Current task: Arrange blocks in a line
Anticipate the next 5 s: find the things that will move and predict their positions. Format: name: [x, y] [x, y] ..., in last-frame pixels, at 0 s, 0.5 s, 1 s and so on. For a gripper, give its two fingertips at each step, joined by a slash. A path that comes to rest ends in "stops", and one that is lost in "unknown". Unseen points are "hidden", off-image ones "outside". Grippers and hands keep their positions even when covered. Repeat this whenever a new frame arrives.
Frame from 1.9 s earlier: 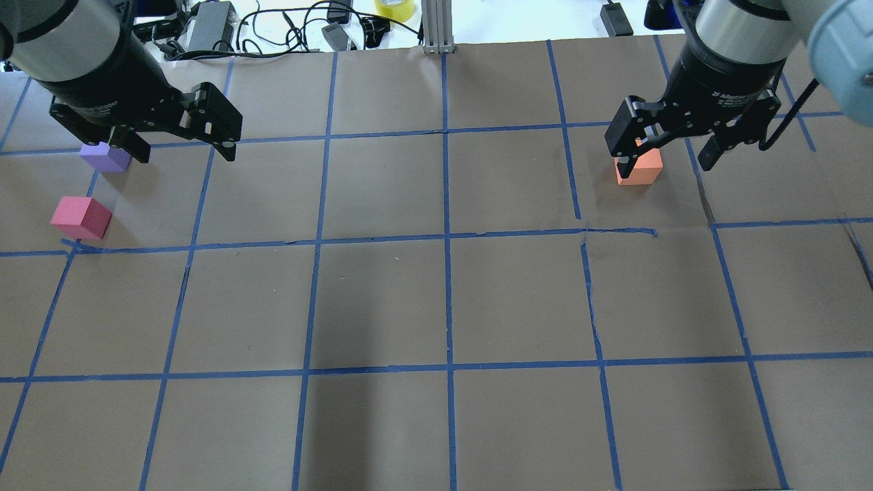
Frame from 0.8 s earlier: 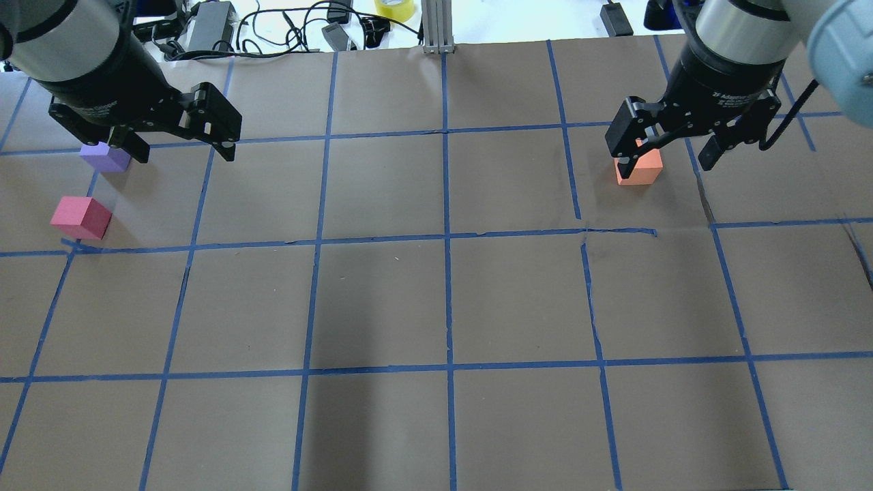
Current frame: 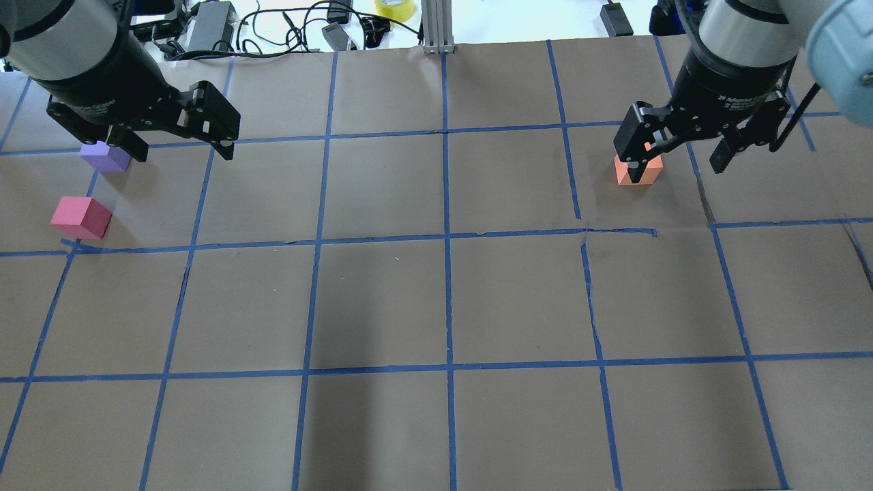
orange block: [638, 162] [638, 162] [638, 162] [638, 162] [638, 162] [638, 162] [638, 160] [635, 148] [568, 131] [501, 133] [432, 159]
robot's right gripper: [635, 174]/[711, 166] [656, 161]/[729, 157] [669, 125]/[732, 120] [644, 121]/[697, 114] [627, 136]/[674, 130] [616, 147]/[660, 142] [617, 156]/[656, 153] [621, 143]/[650, 141] [555, 122]/[585, 122] [473, 127]/[501, 129] [419, 150]/[446, 153]

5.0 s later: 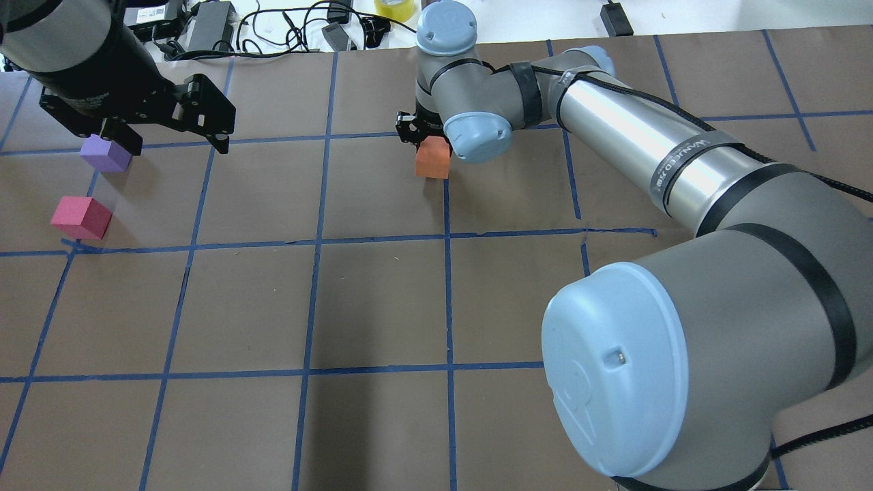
orange block: [434, 158] [413, 172] [409, 177] [409, 177] [409, 177] [409, 177] [409, 177] [409, 177] [409, 177] [409, 177] [400, 173]
robot's left gripper: [146, 147]/[225, 145] [146, 147]/[225, 145] [147, 148]/[226, 146] [159, 149]/[236, 146] [203, 160]/[271, 155] [264, 173]/[319, 170] [311, 154]/[359, 153] [376, 142]/[422, 140] [389, 155]/[434, 157] [386, 162]/[430, 165] [389, 172]/[426, 175]
robot's right gripper: [422, 148]/[449, 151] [403, 162]/[430, 165] [393, 155]/[438, 161] [428, 130]/[478, 138] [523, 118]/[582, 118] [585, 133]/[654, 128] [583, 135]/[655, 134] [585, 159]/[658, 158] [591, 169]/[665, 169] [598, 179]/[672, 178] [600, 181]/[675, 179]

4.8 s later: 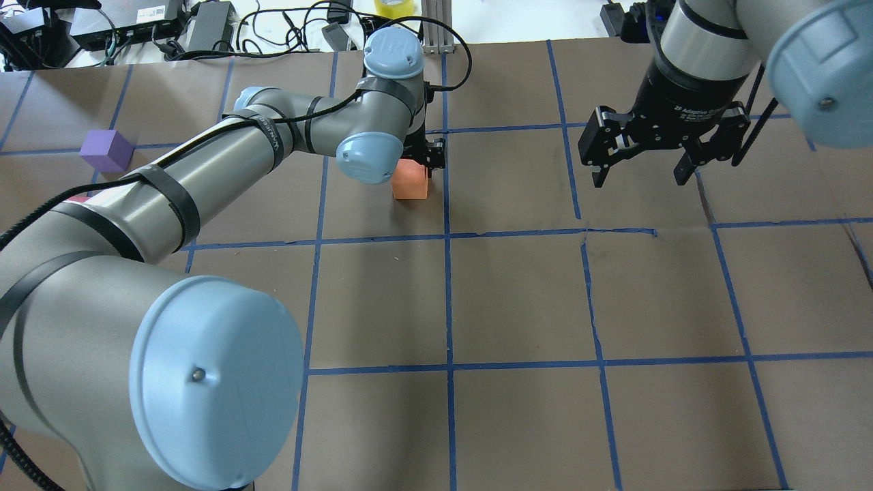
orange block: [409, 177] [382, 165] [351, 153] [257, 140] [159, 148] [100, 163] [76, 162] [78, 168] [82, 172] [91, 182] [95, 188]
robot's left gripper: [387, 169]/[427, 173] [394, 173]/[420, 175] [339, 149]/[366, 148] [230, 135]/[259, 130] [137, 150]/[167, 147] [77, 159]/[103, 160] [66, 155]/[91, 158] [68, 162]/[93, 164] [72, 166]/[96, 168] [86, 182]/[109, 183] [85, 183]/[109, 185]

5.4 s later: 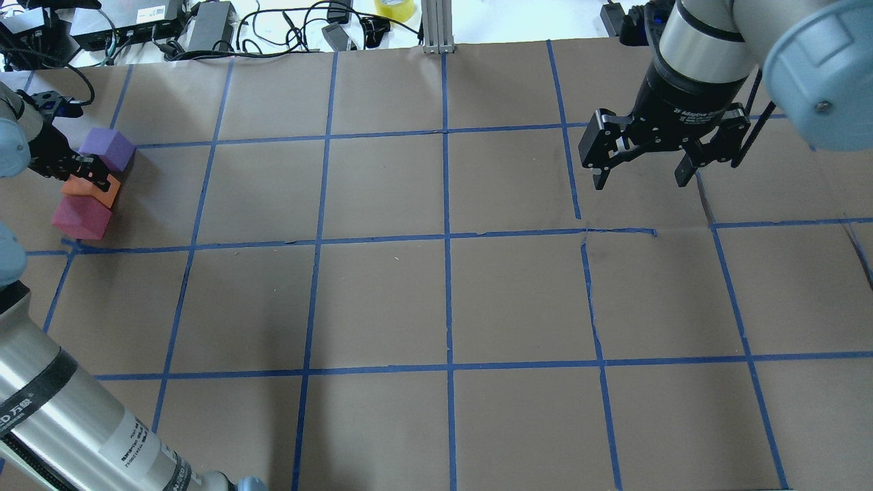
robot's left gripper: [80, 183]/[104, 185] [79, 182]/[104, 184] [86, 181]/[110, 181] [85, 179]/[109, 180] [85, 179]/[110, 180] [73, 175]/[114, 177] [57, 155]/[102, 158] [1, 118]/[55, 124] outside/[12, 103] outside/[36, 108] [76, 96]/[154, 90]

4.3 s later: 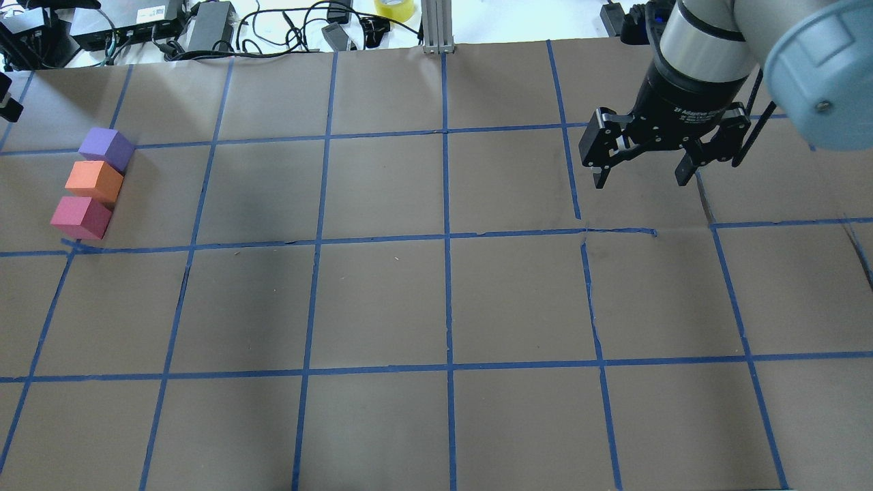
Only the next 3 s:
robot's left gripper: outside/[19, 112] [6, 95]/[84, 94] [154, 114]/[230, 103] [221, 150]/[294, 139] [227, 154]/[300, 145] stops

